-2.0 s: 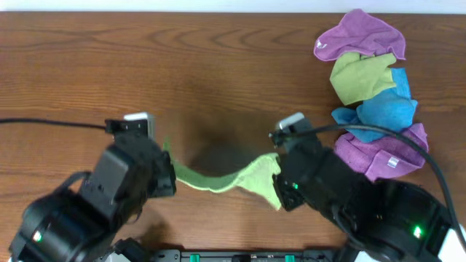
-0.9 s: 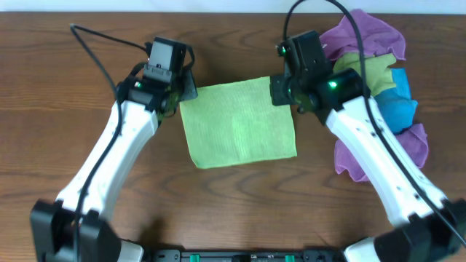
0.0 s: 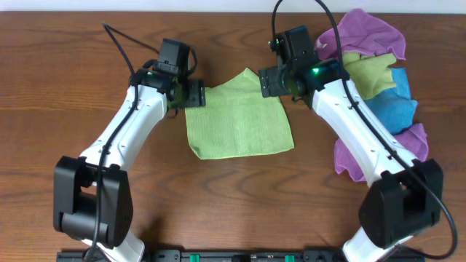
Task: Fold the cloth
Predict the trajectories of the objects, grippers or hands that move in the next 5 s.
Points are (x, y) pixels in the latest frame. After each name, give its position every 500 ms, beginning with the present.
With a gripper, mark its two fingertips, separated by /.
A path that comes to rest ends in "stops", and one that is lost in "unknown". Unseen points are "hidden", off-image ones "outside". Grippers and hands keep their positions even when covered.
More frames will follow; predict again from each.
light green cloth: (238, 119) (235, 124) (232, 129) (228, 135) (218, 145) (218, 145) (218, 145) (219, 142) (224, 134) (227, 134) (228, 133)
robot's left gripper: (177, 101)/(201, 100) (202, 137)/(203, 137) (198, 143)/(199, 143) (179, 177)/(179, 177) (172, 183)/(173, 183) (173, 181)/(174, 181) (174, 180)/(174, 180) (174, 180)/(174, 180) (175, 177)/(175, 177) (176, 174)/(177, 174) (185, 149)/(185, 149)
robot's right gripper: (265, 82)/(294, 75) (308, 87)/(308, 87) (297, 111)/(297, 111) (318, 97)/(318, 97) (264, 96)/(264, 96) (224, 104)/(224, 104) (223, 105)/(223, 105) (230, 104)/(230, 104) (262, 93)/(262, 93) (253, 89)/(272, 87) (277, 93)/(298, 89)

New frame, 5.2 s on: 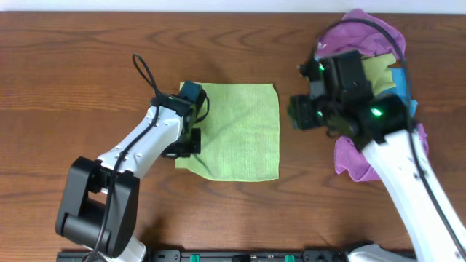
light green cloth: (229, 132) (227, 132) (227, 132) (227, 132) (227, 132) (227, 132) (227, 132) (227, 129) (228, 115) (229, 103) (230, 96)
robot's left gripper: (181, 155)/(181, 155) (173, 168)/(177, 168) (156, 163)/(169, 158) (165, 181)/(177, 174) (164, 179)/(177, 171) (166, 181)/(179, 173) (174, 179)/(183, 173) (182, 169)/(182, 169) (181, 118)/(182, 118) (184, 75)/(185, 75) (188, 77)/(189, 77)
robot's right gripper: (290, 111)/(313, 107) (295, 156)/(319, 152) (272, 179)/(289, 178) (269, 177)/(283, 179) (269, 177)/(283, 180) (266, 174)/(277, 177) (270, 176)/(275, 177) (274, 175)/(274, 175) (273, 129)/(273, 129) (272, 84)/(272, 84) (276, 86)/(276, 86)

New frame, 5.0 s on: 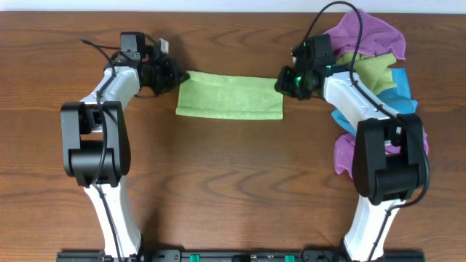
robot's left gripper: (188, 77)/(189, 77) (183, 89)/(183, 89) (178, 98)/(179, 98) (173, 108)/(184, 105) (179, 75)/(180, 75) (185, 92)/(185, 92) (184, 101)/(185, 101) (184, 106)/(185, 106) stops
robot's right gripper: (276, 86)/(276, 86) (272, 101)/(272, 101) (276, 106)/(276, 106) (266, 102)/(288, 107) (287, 82)/(287, 82) (288, 84)/(288, 84) (277, 84)/(304, 85) (263, 103)/(291, 106) (265, 102)/(294, 105) (262, 104)/(284, 107) (263, 100)/(268, 101)

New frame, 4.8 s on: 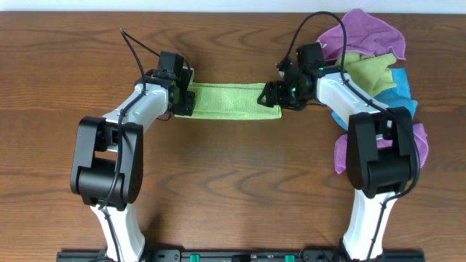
robot's left gripper: (183, 106)/(184, 106) (183, 107)/(184, 107) (188, 110)/(189, 110) (212, 117)/(212, 117) (218, 104)/(218, 104) (202, 110)/(203, 110) (155, 84)/(155, 84) (156, 82)/(156, 82) (155, 80)/(156, 80) (155, 78)/(156, 78) (138, 87)/(157, 85)
robot's right gripper: (259, 101)/(276, 104) (266, 101)/(266, 101) (253, 84)/(253, 84) (249, 87)/(249, 87) (250, 89)/(250, 89) (251, 90)/(251, 90) (241, 88)/(241, 88) (228, 98)/(228, 98) (223, 99)/(223, 99) (195, 117)/(209, 108) (219, 100)/(242, 87)

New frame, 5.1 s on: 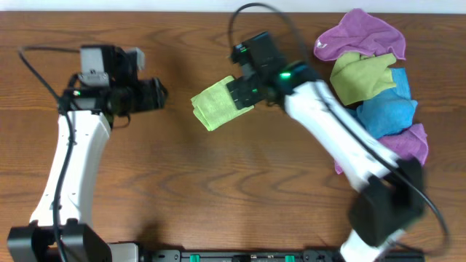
light green cloth: (222, 103) (222, 103) (222, 103) (228, 101) (239, 95) (241, 86) (237, 79) (237, 80) (238, 80) (237, 79) (216, 55)
robot's left gripper: (147, 98)/(169, 95) (177, 125)/(199, 120) (191, 124)/(211, 116) (201, 116)/(217, 105) (220, 106)/(221, 104) (226, 70)/(226, 70) (215, 95)/(226, 88) (208, 105)/(222, 98) (215, 95)/(230, 90) (223, 92)/(223, 92) (209, 55)/(209, 55)
robot's right gripper: (235, 91)/(263, 77) (265, 91)/(304, 75) (269, 96)/(308, 80) (270, 95)/(310, 78) (273, 96)/(310, 80) (274, 97)/(310, 82) (272, 94)/(309, 78) (272, 94)/(310, 78) (267, 90)/(305, 74) stops

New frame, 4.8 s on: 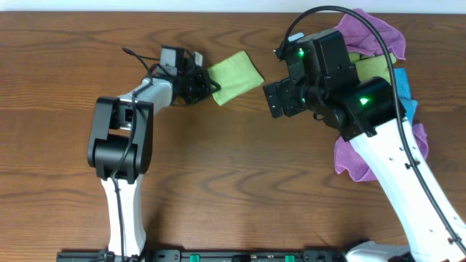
light green cloth: (235, 78) (187, 20) (111, 25) (106, 24) (114, 34) (114, 35) (114, 36) stops
robot's left gripper: (218, 85)/(218, 85) (179, 21)/(179, 21) (106, 21)/(107, 20) (104, 23)/(105, 22) (119, 43)/(119, 43) (119, 47)/(119, 47) (112, 47)/(114, 46) (103, 56)/(122, 41) (87, 59)/(110, 42) (102, 24)/(103, 24) (113, 46)/(113, 45)
robot's right gripper: (267, 92)/(304, 77) (267, 92)/(304, 77) (269, 91)/(306, 76) (267, 85)/(304, 69) (266, 83)/(304, 67) (266, 82)/(304, 67) (266, 82)/(304, 68) (266, 82)/(304, 68) (266, 82)/(304, 68) (264, 75)/(303, 61) (265, 76)/(303, 63)

